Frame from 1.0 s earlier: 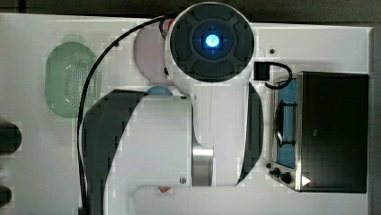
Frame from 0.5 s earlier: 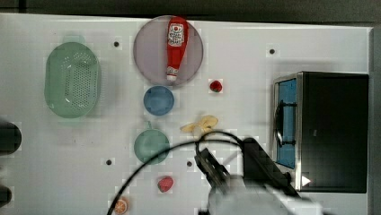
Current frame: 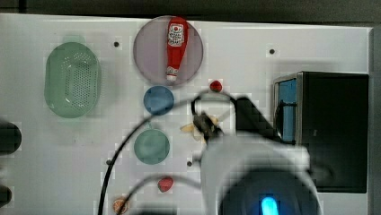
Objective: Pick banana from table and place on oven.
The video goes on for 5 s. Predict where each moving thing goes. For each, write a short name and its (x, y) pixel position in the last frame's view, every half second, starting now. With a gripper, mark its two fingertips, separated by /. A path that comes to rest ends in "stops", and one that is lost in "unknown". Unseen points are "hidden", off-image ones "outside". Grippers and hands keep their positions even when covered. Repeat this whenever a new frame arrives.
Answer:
peeled yellow banana: (201, 127) hidden (201, 127) (201, 127) hidden hidden hidden (223, 83) hidden hidden hidden
gripper: (236, 163)/(209, 128) (216, 133)/(197, 110) (210, 132)/(193, 111) (209, 143)/(194, 125) (203, 139)/(195, 129) (201, 126)/(195, 119) (207, 126)/(199, 115) (235, 99)/(226, 87) (308, 127)/(300, 116) (335, 148)/(327, 138) (328, 135)/(314, 117)

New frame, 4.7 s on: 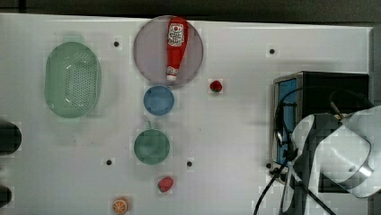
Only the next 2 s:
gripper: (334, 143)/(324, 130) (332, 133)/(311, 110) (326, 144)/(297, 122) (236, 99)/(200, 73) (170, 121)/(131, 95)

